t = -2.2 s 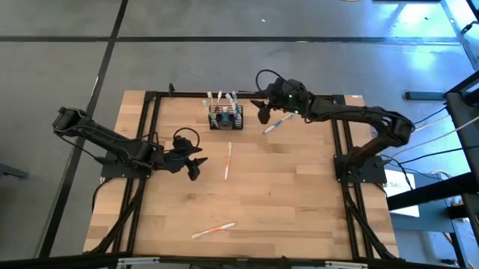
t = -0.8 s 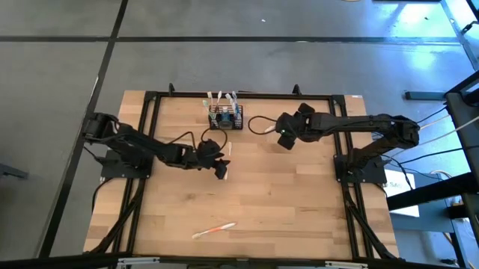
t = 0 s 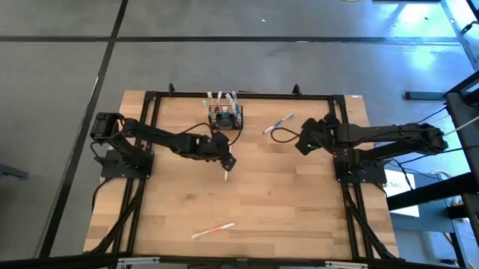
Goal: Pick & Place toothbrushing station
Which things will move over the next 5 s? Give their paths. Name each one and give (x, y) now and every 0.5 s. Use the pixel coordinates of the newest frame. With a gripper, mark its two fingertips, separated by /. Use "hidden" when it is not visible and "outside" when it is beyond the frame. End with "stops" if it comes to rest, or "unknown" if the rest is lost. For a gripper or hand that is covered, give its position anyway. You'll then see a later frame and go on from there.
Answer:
orange and white toothbrush: (228, 161) (228, 161) (228, 161) (223, 160) (221, 159) (221, 160) (228, 156) (237, 153) (236, 148) (228, 138) (221, 127)
robot's left gripper: (225, 150)/(232, 155) (226, 159)/(233, 165) (223, 158)/(230, 163) (220, 158)/(223, 162) (219, 160)/(220, 161) (220, 160)/(220, 161) (227, 157)/(227, 158) (238, 154)/(238, 155) (238, 152)/(238, 152) (228, 139)/(229, 140) (224, 126)/(224, 126)

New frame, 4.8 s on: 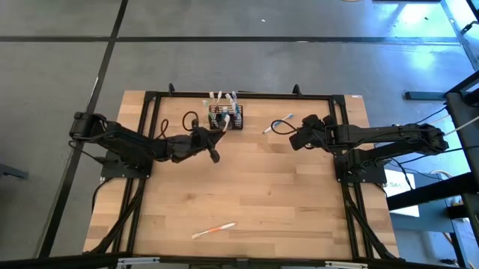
orange and white toothbrush: (223, 132) (219, 118) (216, 106) stops
robot's left gripper: (225, 132)/(225, 132) (221, 116)/(222, 116) (217, 104)/(218, 104) (215, 104)/(215, 104) (213, 104)/(214, 105) (215, 103)/(215, 103) (217, 106)/(217, 107) (217, 111)/(218, 111) (215, 111)/(217, 112) (215, 112)/(220, 116) (210, 114)/(220, 119)

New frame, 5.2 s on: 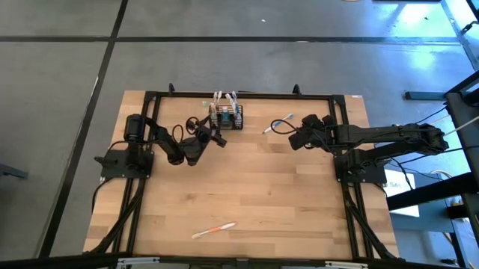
robot's left gripper: (211, 115)/(221, 121) (211, 121)/(221, 127) (212, 136)/(221, 146) (219, 163)/(223, 178) (228, 190)/(227, 204) (217, 198)/(217, 211) (210, 204)/(212, 215) (212, 214)/(214, 226) (212, 224)/(213, 238) (206, 225)/(207, 238) (203, 225)/(203, 237)

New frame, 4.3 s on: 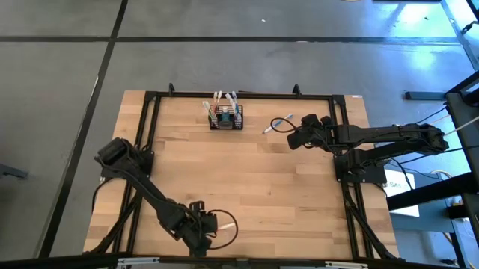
orange and white toothbrush: (215, 229) (215, 229) (215, 229) (215, 226) (214, 222) (214, 217) (216, 205) (219, 193) hidden hidden hidden
robot's left gripper: (208, 224)/(208, 238) (203, 224)/(203, 237) (203, 224)/(203, 236) (203, 222)/(202, 229) (204, 216)/(203, 217) (204, 211)/(204, 211) (206, 199)/(206, 200) (212, 186)/(212, 186) (215, 185)/(215, 185) (227, 188)/(225, 194) (228, 185)/(226, 193)

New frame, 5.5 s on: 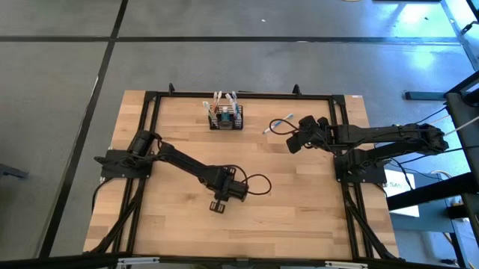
orange and white toothbrush: hidden hidden hidden (222, 174) (227, 168) (238, 169) (245, 179) (251, 184) (255, 185) stops
robot's left gripper: (226, 189)/(225, 192) (226, 190)/(226, 191) (224, 182)/(224, 183) (225, 174)/(224, 175) (233, 171)/(232, 172) (244, 173)/(243, 174) (248, 184)/(247, 184) (255, 189)/(254, 189) stops
robot's right gripper: (292, 132)/(300, 128) (291, 138)/(298, 132) (291, 158)/(296, 151) (283, 174)/(287, 165) (272, 169)/(276, 161) (263, 174)/(266, 166) (257, 176)/(257, 169) (257, 179)/(257, 173) (252, 177)/(252, 171) (250, 182)/(249, 176) (248, 180)/(248, 179)

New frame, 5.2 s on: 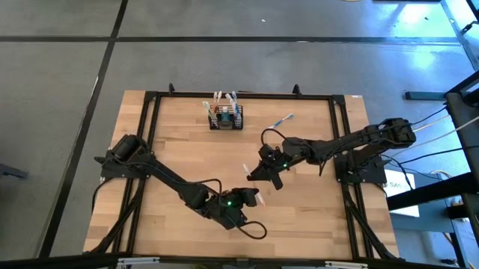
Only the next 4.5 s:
orange and white toothbrush: (254, 185) (254, 182) (255, 168) (256, 154) (255, 134) (250, 114) (243, 106) (241, 106) (239, 100) (239, 100)
robot's left gripper: (257, 190)/(256, 190) (257, 187)/(254, 189) (250, 175)/(249, 182) (235, 161)/(236, 169) (221, 153)/(225, 161) (215, 145)/(219, 153) stops
robot's right gripper: (248, 179)/(248, 179) (248, 178)/(248, 177) (249, 163)/(249, 163) (252, 150)/(252, 149) (252, 132)/(252, 131) (247, 111)/(248, 110) (243, 102)/(243, 101) (239, 100)/(240, 100) (238, 93)/(239, 92) (238, 93)/(239, 92)

